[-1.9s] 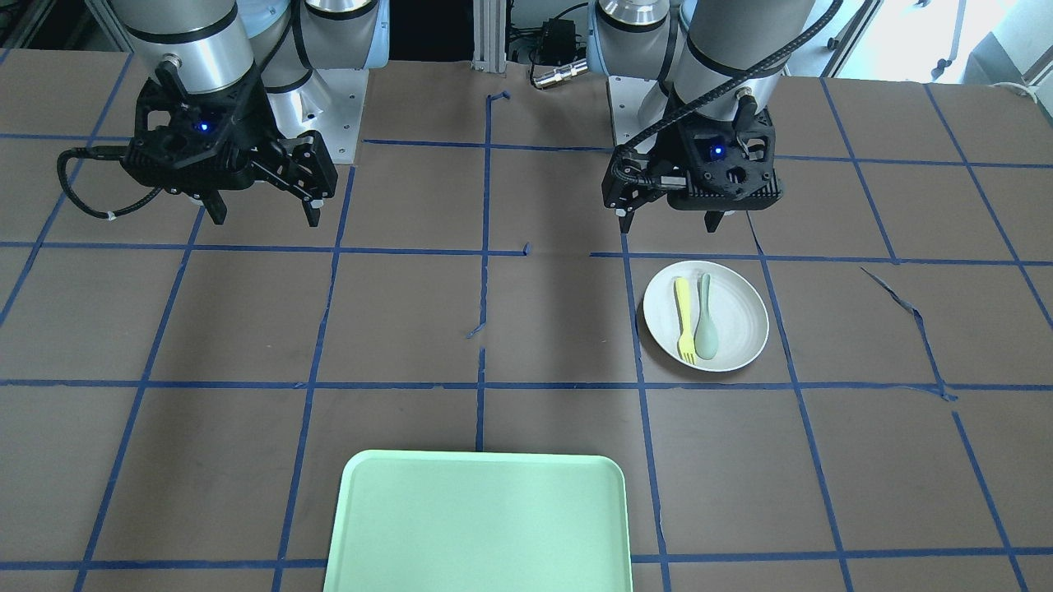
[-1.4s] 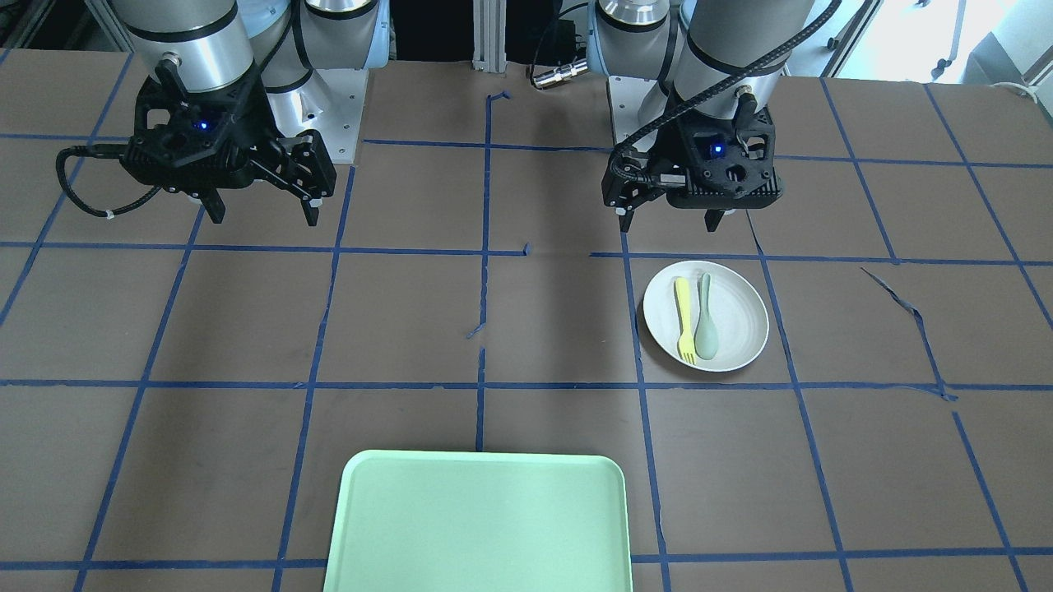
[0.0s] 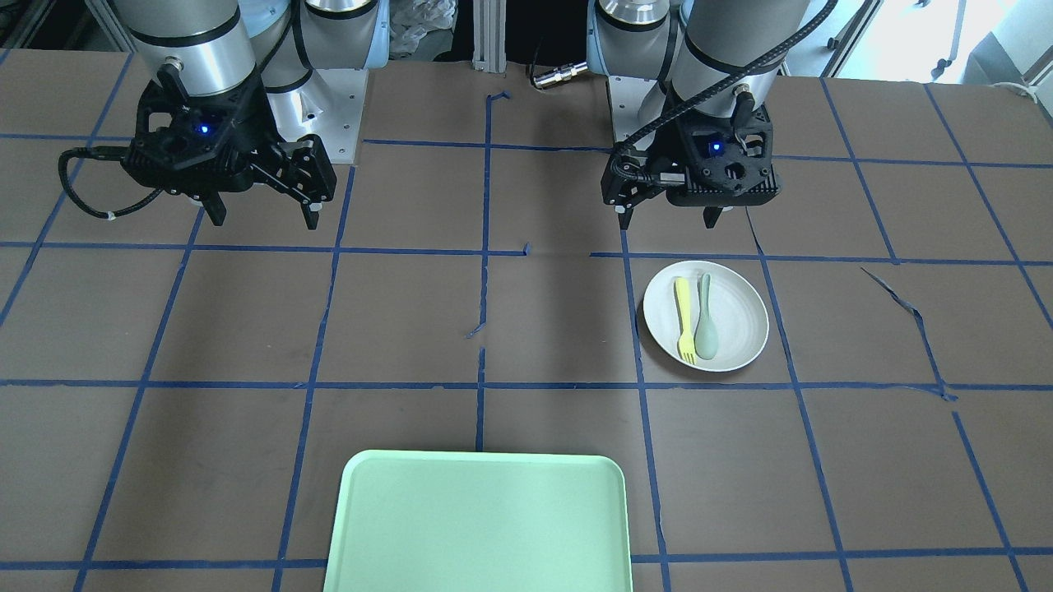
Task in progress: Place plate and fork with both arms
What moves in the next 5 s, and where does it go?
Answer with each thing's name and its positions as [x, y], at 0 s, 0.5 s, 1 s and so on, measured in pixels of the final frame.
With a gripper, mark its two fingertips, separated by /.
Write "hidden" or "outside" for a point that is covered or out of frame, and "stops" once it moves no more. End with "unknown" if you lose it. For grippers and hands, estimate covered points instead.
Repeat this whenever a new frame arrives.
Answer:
white round plate: [706, 316] [706, 316] [706, 316] [706, 316] [706, 316] [708, 324] [716, 346] [723, 368] [687, 420] [617, 490] [541, 547]
yellow plastic fork: [684, 321] [684, 321] [684, 321] [684, 321] [684, 321] [687, 329] [693, 353] [699, 377] [661, 427] [590, 495] [515, 553]
pale green spoon: [706, 317] [706, 317] [706, 317] [706, 317] [706, 317] [708, 325] [714, 345] [720, 366] [683, 414] [613, 482] [538, 539]
robot's left gripper: [703, 222]/[626, 223] [713, 232]/[636, 232] [790, 283]/[724, 285] [806, 312]/[754, 310] [784, 326]/[740, 324] [762, 325]/[752, 325] [778, 338]/[774, 338] [789, 358]/[787, 358] [761, 410]/[759, 409] [696, 489]/[693, 488] [611, 551]/[609, 551]

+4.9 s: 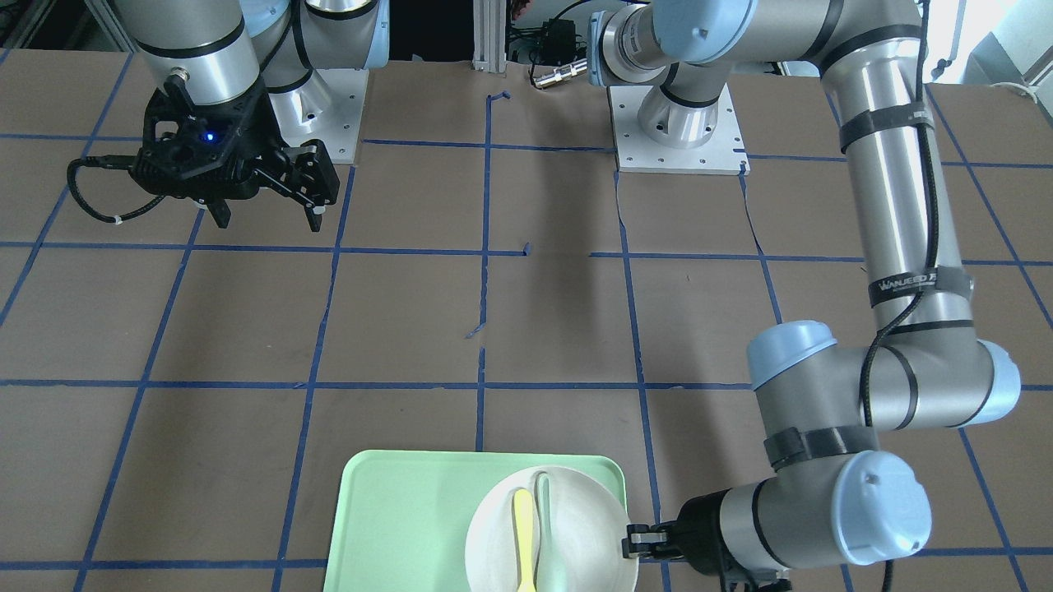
white round plate: [551, 548] [488, 545] [479, 545] stops
yellow plastic fork: [525, 554] [463, 550] [455, 550] stops
pale green spoon: [548, 539] [488, 539] [480, 540] stops
robot's left gripper: [627, 546]/[624, 546] [556, 554]/[554, 553] [546, 555]/[544, 554] [557, 556]/[528, 552] [618, 505]/[558, 497] [703, 366]/[635, 363] [721, 248]/[650, 253] [724, 206]/[653, 213] stops
robot's right gripper: [316, 227]/[231, 223] [316, 228]/[232, 223] [316, 228]/[232, 223] [316, 228]/[232, 223] [316, 228]/[232, 224] [316, 228]/[232, 224] [316, 228]/[232, 224] [318, 230]/[234, 226] [337, 300]/[254, 300] [399, 422]/[319, 425] [459, 506]/[387, 509]

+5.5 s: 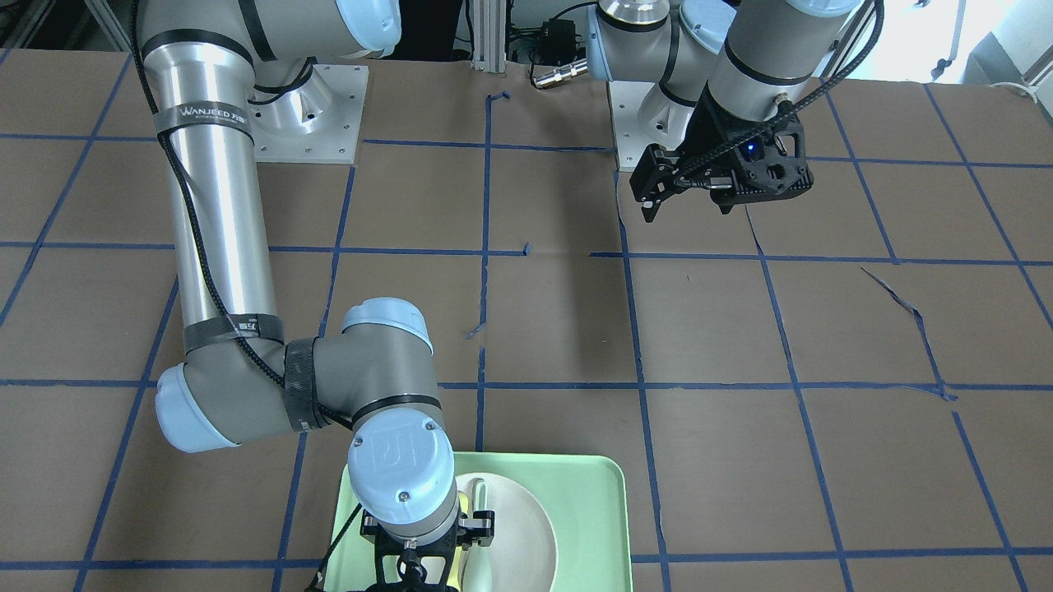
yellow plastic fork: [454, 551] [454, 551] [454, 551] [454, 551] [454, 551] hidden hidden hidden [380, 543] [384, 543] [388, 544]
robot's right gripper: [464, 540]/[409, 539] [464, 548]/[428, 545] [466, 548]/[431, 545] [465, 548]/[433, 546] [455, 547]/[443, 546] [452, 546]/[445, 546] [432, 524]/[425, 524] [387, 530]/[379, 531] [383, 541]/[376, 541] [396, 535]/[366, 538] [409, 531]/[347, 538]

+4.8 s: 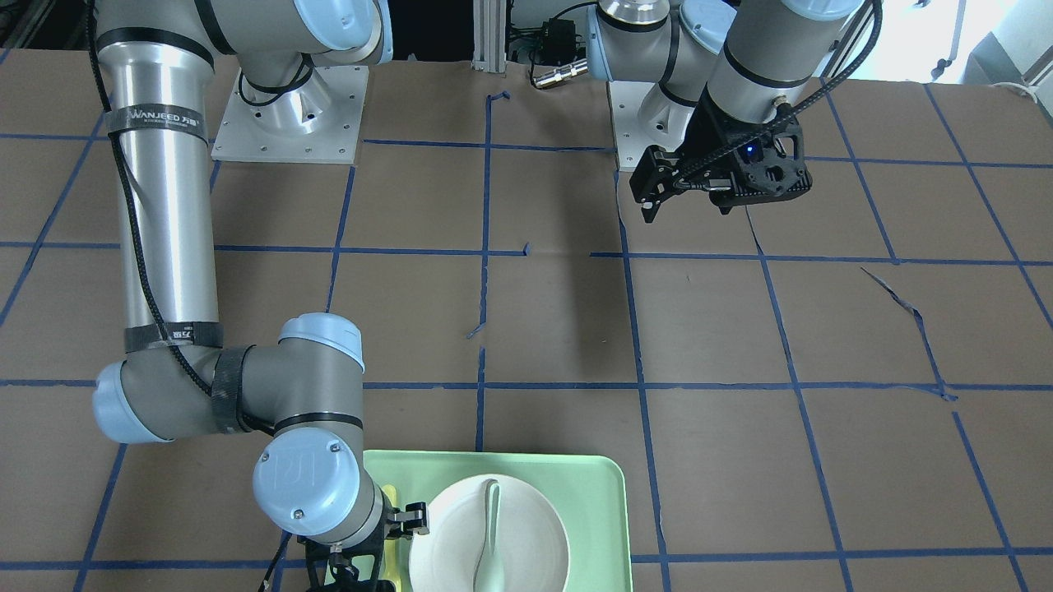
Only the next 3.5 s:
robot's left gripper: [717, 210]/[649, 217] [717, 210]/[649, 217] [719, 208]/[650, 216] [719, 206]/[650, 213] [719, 205]/[650, 212] [729, 207]/[658, 215] [699, 197]/[622, 199] [693, 196]/[617, 197]
robot's right gripper: [406, 532]/[354, 538] [402, 521]/[339, 531] [352, 403]/[273, 411] [328, 258]/[248, 261] [328, 203]/[247, 206] [325, 168]/[242, 172] stops

